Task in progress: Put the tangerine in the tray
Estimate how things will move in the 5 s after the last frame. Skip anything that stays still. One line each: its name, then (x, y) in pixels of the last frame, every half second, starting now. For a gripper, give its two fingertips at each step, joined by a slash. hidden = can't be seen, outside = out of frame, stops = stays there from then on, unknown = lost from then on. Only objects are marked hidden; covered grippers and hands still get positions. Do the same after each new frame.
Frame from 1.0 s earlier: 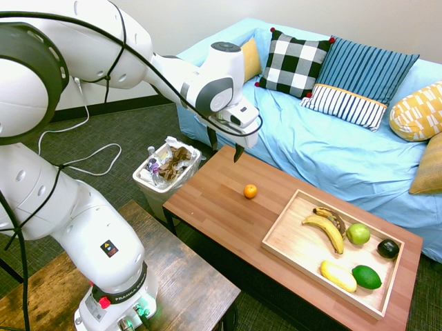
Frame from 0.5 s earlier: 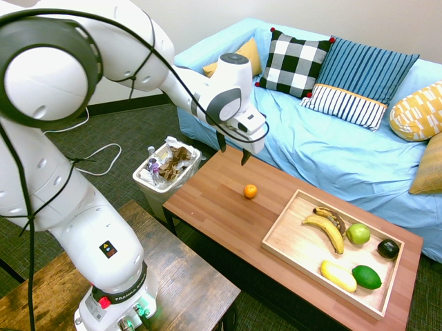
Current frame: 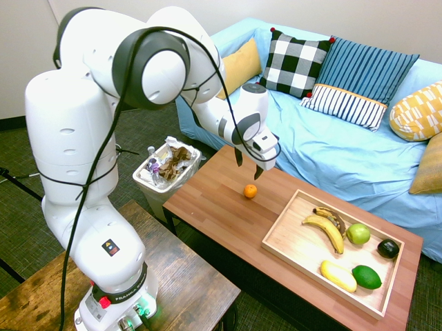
orange tangerine: (250, 191) (250, 191) (250, 191) (250, 191) (250, 191) (253, 190) (284, 179) (308, 228) (308, 233) (307, 236) (305, 238)
gripper: (256, 176)/(242, 163) (259, 184)/(246, 172) (258, 193)/(246, 181) (258, 196)/(246, 184) (257, 196)/(245, 185) (255, 193)/(249, 186) (288, 184)/(282, 177) (311, 230)/(306, 221) (312, 243)/(307, 234) (309, 243)/(305, 234) (310, 242)/(303, 229)

